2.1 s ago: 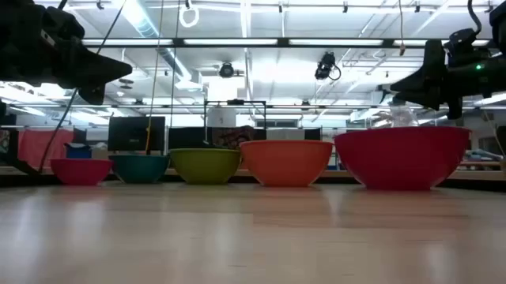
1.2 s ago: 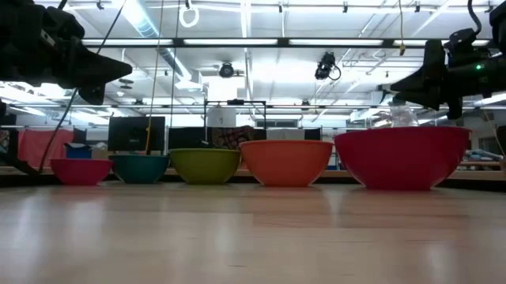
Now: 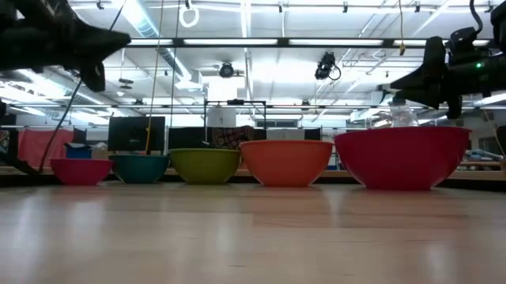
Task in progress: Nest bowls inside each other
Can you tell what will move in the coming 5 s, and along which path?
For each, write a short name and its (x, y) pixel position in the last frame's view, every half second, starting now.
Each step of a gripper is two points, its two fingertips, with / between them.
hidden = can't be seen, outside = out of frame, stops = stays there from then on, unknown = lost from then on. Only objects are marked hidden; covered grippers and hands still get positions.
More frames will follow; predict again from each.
orange bowl: (286, 163) (286, 163) (286, 163) (286, 163) (286, 163) (286, 163) (286, 163) (286, 161) (286, 158) (302, 142) (344, 103)
robot's left gripper: (130, 37)/(130, 37) (129, 30)/(129, 30) (151, 60)/(151, 60) (204, 81)/(204, 81) (246, 109)/(250, 111) (266, 127)/(266, 133) (269, 125)/(267, 132) (277, 145)/(274, 152) (275, 151)/(275, 151) (283, 138)/(283, 139) (324, 106)/(324, 106)
robot's right gripper: (390, 85)/(395, 94) (393, 58)/(395, 69) (381, 74)/(385, 81) (369, 83)/(375, 88) (370, 84)/(375, 89) (377, 79)/(381, 84) (376, 92)/(380, 97) (375, 88)/(378, 93) (376, 92)/(380, 96) (376, 91)/(379, 96) (376, 48)/(377, 56)

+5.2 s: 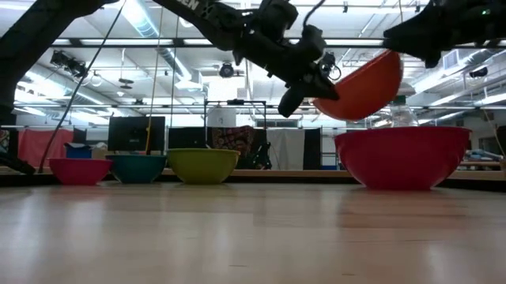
orange bowl: (361, 88) (378, 99) (387, 109) (395, 114) (405, 122) hidden hidden hidden hidden hidden hidden
robot's left gripper: (339, 96)/(339, 97) (360, 107)/(360, 107) (360, 113)/(360, 114) (367, 128)/(366, 129) (373, 124)/(369, 131) (373, 105)/(370, 115) (283, 135)/(283, 141) (266, 130)/(266, 135) (232, 129)/(233, 136) (184, 142)/(180, 153) (181, 154)/(175, 162)
robot's right gripper: (383, 37)/(383, 47) (384, 23)/(382, 34) (391, 20)/(389, 31) outside outside outside/(404, 2) (400, 5)/(400, 14) (393, 23)/(395, 30) (393, 25)/(395, 32) (391, 24)/(393, 31) (378, 35)/(381, 40)

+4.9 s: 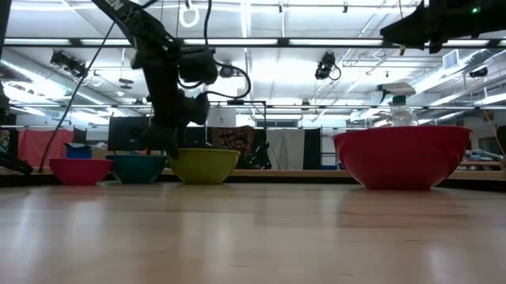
lime green bowl: (203, 166) (201, 164) (217, 150) (286, 109) (349, 76) (386, 82) (396, 107) hidden hidden hidden hidden
teal bowl: (136, 168) (133, 168) (118, 168) stops
robot's left gripper: (182, 151)/(176, 160) (179, 159)/(178, 161) (199, 153)/(199, 153) (273, 111)/(272, 112) (335, 89)/(335, 90) (372, 93)/(371, 94) (367, 135)/(367, 136) (375, 123)/(372, 132) (352, 98)/(352, 102) (298, 132)/(298, 133) (257, 117)/(258, 119)
robot's right gripper: (380, 34)/(383, 39) (376, 34)/(379, 39) (376, 33)/(379, 39) (367, 35)/(371, 40) outside outside outside outside outside (369, 44)/(375, 47) (364, 56)/(370, 58)

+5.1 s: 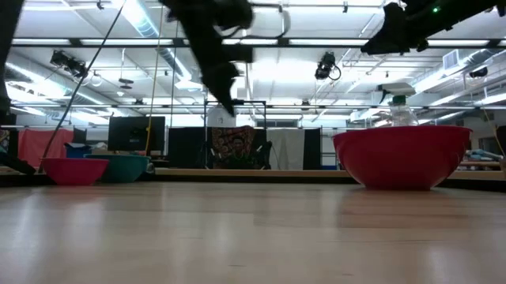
teal bowl: (118, 168) (118, 168) (118, 168) (132, 164) (157, 158) (207, 145) (311, 111) (377, 90) (387, 103) (391, 124) hidden
robot's left gripper: (232, 117)/(233, 118) (161, 134)/(167, 141) (142, 148)/(148, 158) (130, 165)/(133, 175) (131, 170)/(131, 171) (200, 164)/(200, 164) (305, 111)/(305, 111) (372, 103)/(372, 103) (382, 137)/(382, 137) (385, 126)/(383, 134) (393, 116)/(394, 123)
robot's right gripper: (362, 51)/(368, 53) (354, 46)/(359, 50) (346, 50)/(351, 53) (345, 50)/(350, 53) (345, 49)/(350, 52) (346, 46)/(351, 49) (370, 25)/(375, 30) outside stops

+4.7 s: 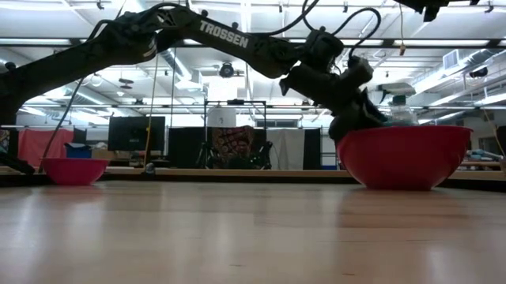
small pink bowl: (75, 171) (75, 171) (75, 171) (75, 171) (75, 171) (75, 171) (77, 168) (203, 148) (323, 103) (379, 120) (383, 114)
robot's left gripper: (388, 121)/(387, 130) (387, 110)/(389, 116) (280, 118)/(282, 121) (170, 135)/(171, 140) (93, 134)/(100, 148) (68, 156)/(74, 170) (72, 171)/(72, 172) (198, 154)/(198, 155) (328, 108)/(328, 108) (372, 137)/(372, 138) (376, 132)/(376, 134)
robot's right gripper: outside outside outside outside outside outside/(376, 4) outside/(376, 4) outside/(374, 4) outside/(375, 2) outside outside

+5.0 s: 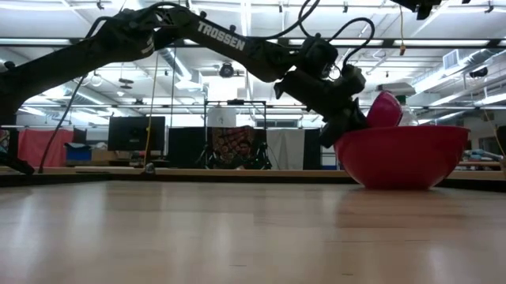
robot's left gripper: (376, 132)/(376, 134) (381, 127)/(380, 135) (379, 119)/(382, 128) (334, 109)/(336, 111) (293, 114)/(293, 115) (223, 85)/(223, 83) (176, 77)/(175, 75) (155, 68)/(155, 68) (137, 57)/(137, 57) stops
robot's right gripper: outside outside outside outside outside/(410, 4) (402, 17)/(400, 25) (390, 56)/(389, 63) stops

